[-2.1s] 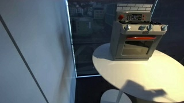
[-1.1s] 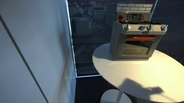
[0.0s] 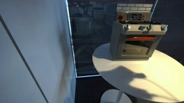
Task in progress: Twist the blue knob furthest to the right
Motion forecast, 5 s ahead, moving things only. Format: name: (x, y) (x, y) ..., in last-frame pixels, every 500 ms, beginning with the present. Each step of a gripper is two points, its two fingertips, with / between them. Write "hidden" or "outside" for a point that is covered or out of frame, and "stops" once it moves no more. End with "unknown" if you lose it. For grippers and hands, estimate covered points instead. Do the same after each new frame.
black gripper: outside outside outside (180, 12)/(183, 19) (179, 13)/(183, 20) (176, 15)/(183, 22) (172, 17)/(183, 24) (168, 20)/(181, 26) (164, 21)/(177, 27) (162, 22)/(174, 28) (161, 22)/(173, 28)

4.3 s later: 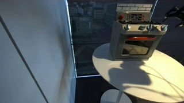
black gripper: (163, 21)/(175, 27) (162, 22)/(174, 28) (161, 22)/(172, 28) (160, 22)/(171, 28) (160, 22)/(170, 28) (160, 23)/(169, 28) (160, 23)/(169, 28) (160, 23)/(168, 28) (161, 24)/(167, 28) (161, 26)/(165, 29) (162, 27)/(164, 29)

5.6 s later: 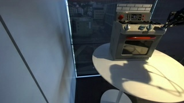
black gripper: (162, 27)/(164, 29) (162, 27)/(164, 29) (163, 27)/(165, 28) (163, 27)/(165, 28) (163, 27)/(165, 28) (163, 27)/(165, 28) (164, 25)/(171, 26) (168, 24)/(178, 25) (173, 25)/(181, 26) (178, 26)/(183, 27) outside

